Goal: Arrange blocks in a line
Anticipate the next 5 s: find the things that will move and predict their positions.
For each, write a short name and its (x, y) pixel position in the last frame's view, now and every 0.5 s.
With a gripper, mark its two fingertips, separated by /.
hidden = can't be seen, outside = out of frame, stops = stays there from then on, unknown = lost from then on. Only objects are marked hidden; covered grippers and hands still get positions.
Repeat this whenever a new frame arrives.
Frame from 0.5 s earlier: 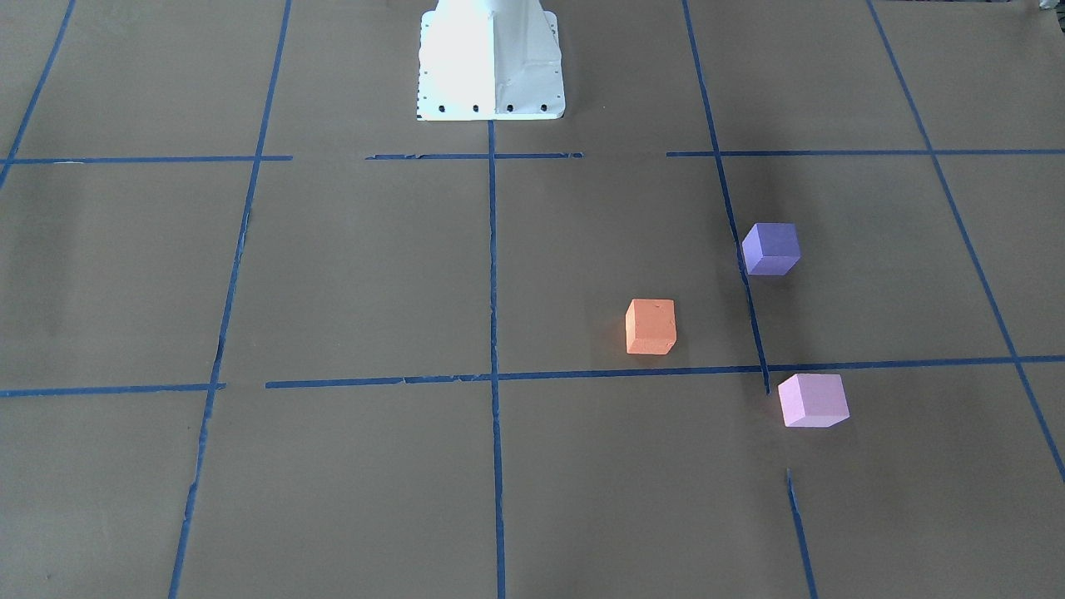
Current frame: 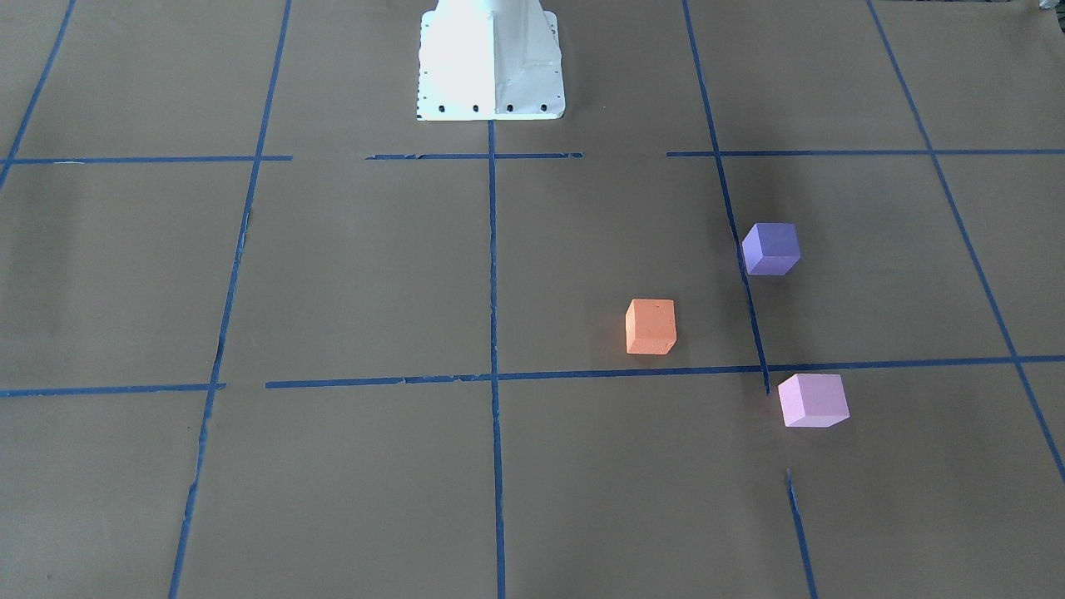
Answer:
orange block: (651, 326) (651, 326) (651, 326) (651, 326) (651, 326) (674, 327) (701, 327) (728, 327) (756, 325) (783, 322) (792, 321)
robot's left gripper: outside outside (991, 316)/(923, 298) (776, 334)/(713, 325) (699, 331)/(640, 331) (678, 323)/(622, 323) (668, 330)/(628, 330) (751, 327)/(716, 328) (807, 321)/(774, 321) (822, 319)/(765, 319) (933, 327)/(869, 323)

